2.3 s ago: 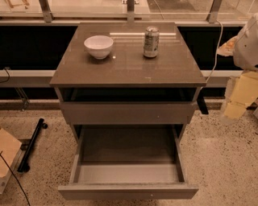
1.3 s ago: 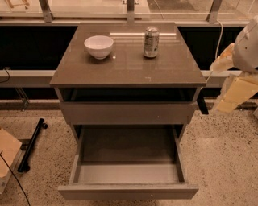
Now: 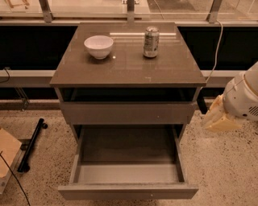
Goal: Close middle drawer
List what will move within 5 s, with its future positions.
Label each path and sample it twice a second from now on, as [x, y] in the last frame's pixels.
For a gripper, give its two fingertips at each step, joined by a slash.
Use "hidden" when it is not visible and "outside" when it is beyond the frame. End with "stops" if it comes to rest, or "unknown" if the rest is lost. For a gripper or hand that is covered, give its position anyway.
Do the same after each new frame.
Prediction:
robot gripper: [203, 121]/[205, 127] [199, 132]/[201, 137] [195, 140]/[197, 144] [189, 147]/[191, 151] [182, 154]/[183, 158] [178, 159]/[179, 163] [172, 164]/[174, 168] [170, 171]/[172, 175] [168, 177]/[170, 181] [167, 185]/[169, 189] [166, 191]/[168, 195]

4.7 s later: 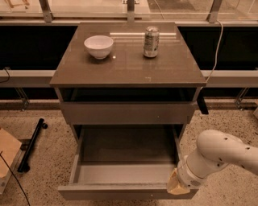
grey drawer: [129, 160] [129, 160] [129, 160] [129, 160] [129, 159] [128, 152] [128, 150] [128, 148] [128, 146] [128, 141] [128, 137]
robot gripper: [167, 188]/[169, 192] [166, 192]/[168, 196] [165, 194]/[168, 198] [166, 195]/[168, 199] [166, 194]/[169, 198] [166, 190]/[169, 194] [166, 188]/[169, 192] [156, 184]/[159, 187] [152, 181]/[154, 184] [149, 178]/[151, 181] [145, 171]/[147, 175]

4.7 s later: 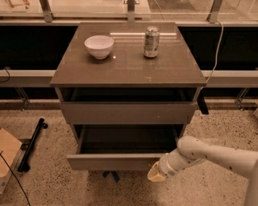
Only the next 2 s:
grey drawer: [128, 138] [128, 136] [128, 134] [128, 132] [128, 130]
robot gripper: [148, 176]/[150, 180] [143, 169]/[145, 172] [142, 165]/[145, 168] [142, 160]/[144, 166] [142, 152]/[141, 164]

